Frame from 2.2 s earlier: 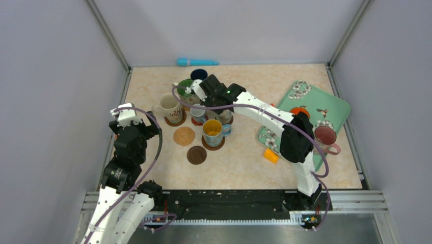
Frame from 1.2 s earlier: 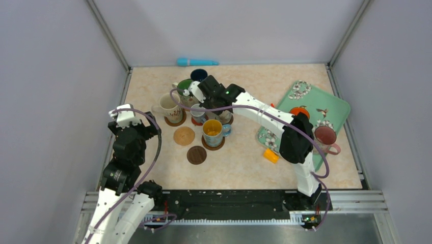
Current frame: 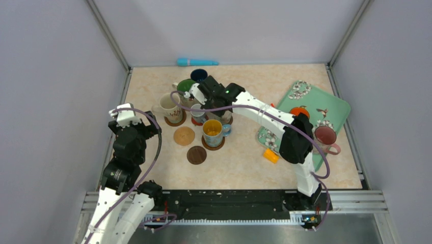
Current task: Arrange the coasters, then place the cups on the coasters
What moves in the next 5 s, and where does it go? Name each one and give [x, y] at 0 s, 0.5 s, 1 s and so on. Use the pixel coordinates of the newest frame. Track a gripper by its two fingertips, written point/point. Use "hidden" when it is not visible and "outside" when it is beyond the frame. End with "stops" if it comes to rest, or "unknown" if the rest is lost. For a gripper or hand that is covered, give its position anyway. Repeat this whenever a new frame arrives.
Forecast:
orange mug: [299, 119] [299, 119] [299, 119] [299, 119] [299, 119] [299, 119] [299, 119] [299, 121] [281, 120] [253, 116] [224, 114]
robot's left gripper: [131, 122]/[153, 116] [131, 122]/[153, 116] [133, 122]/[156, 116] [142, 122]/[164, 119] [145, 122]/[167, 119] [146, 122]/[167, 120] [146, 122]/[167, 120] [146, 122]/[168, 120] [146, 122]/[168, 120] [162, 119]/[181, 120] [186, 115]/[200, 119]
robot's right gripper: [218, 111]/[218, 111] [217, 113]/[219, 108] [215, 106]/[222, 96] [259, 100]/[271, 96] [299, 107]/[309, 108] [289, 113]/[297, 112] [288, 117]/[293, 116] [290, 118]/[291, 118] [284, 111]/[285, 111] [260, 110]/[260, 109] [217, 127]/[217, 126]

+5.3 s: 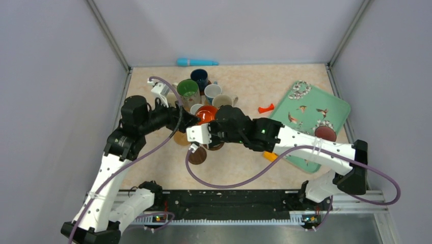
orange mug: [207, 117] [199, 117] [191, 121] [186, 126] [181, 131] stops
robot's left gripper: [187, 113]/[200, 118] [186, 115]/[195, 117] [182, 120]/[182, 120] [171, 125]/[171, 125] [170, 130]/[170, 130] stops
robot's right gripper: [206, 129]/[206, 128] [198, 128]/[198, 128] [188, 132]/[188, 132] [179, 137]/[178, 133] [194, 151]/[190, 134] [211, 153]/[219, 127] [223, 149]/[234, 124] [226, 147]/[239, 122] stops

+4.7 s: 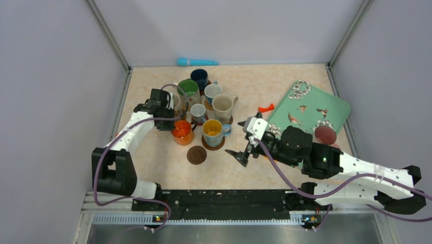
pink patterned mug: [323, 140] [323, 140] [323, 140] [323, 140] [323, 140] [323, 140] [323, 140] [323, 140] [321, 140] [321, 140] [325, 128]
robot's left gripper: [173, 130]/[173, 130] [173, 130]/[173, 130] [171, 128]/[175, 128] [165, 122]/[180, 121] [158, 122]/[178, 122] [161, 128]/[180, 129] stops
robot's right gripper: [226, 149]/[238, 123] [226, 149]/[237, 124] [225, 151]/[236, 125] [223, 149]/[240, 132] [236, 139]/[255, 132] [288, 121]/[301, 124] [303, 126]/[318, 132] [308, 132]/[321, 138] [311, 131]/[317, 133] [315, 130]/[316, 130] [313, 120]/[314, 120]

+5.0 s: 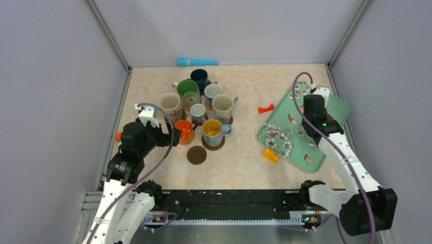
pink patterned mug: [325, 127] hidden [258, 119] [231, 134] [204, 147] [197, 151] stops
robot's left gripper: [162, 128]/[181, 130] [159, 128]/[178, 129] [157, 128]/[177, 129] [153, 128]/[173, 127] [147, 129]/[168, 126] [143, 130]/[164, 126] stops
robot's right gripper: [312, 118]/[313, 119] [281, 111]/[281, 111] [260, 123]/[260, 122] [230, 149]/[230, 148] [209, 157]/[209, 157] [198, 164]/[198, 163] [195, 163]/[195, 163] [197, 159]/[196, 159] [197, 158]/[197, 157] stops

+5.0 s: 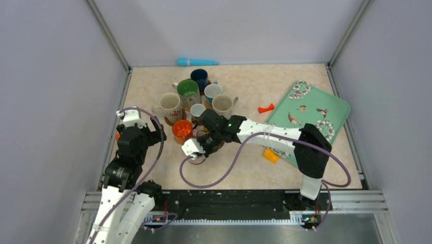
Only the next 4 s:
robot's left gripper: [140, 130]/[161, 125] [140, 130]/[161, 125] [140, 130]/[161, 125] [140, 130]/[161, 125] [140, 130]/[162, 125] [141, 130]/[162, 125] [142, 130]/[163, 125] [153, 130]/[173, 128] [172, 128]/[188, 132]
robot's right gripper: [197, 156]/[197, 155] [197, 156]/[197, 155] [197, 156]/[197, 155] [194, 154]/[192, 151] [194, 155]/[191, 149] [196, 156]/[188, 143] [193, 150]/[188, 130] [213, 138]/[226, 119] [263, 120]/[286, 120]

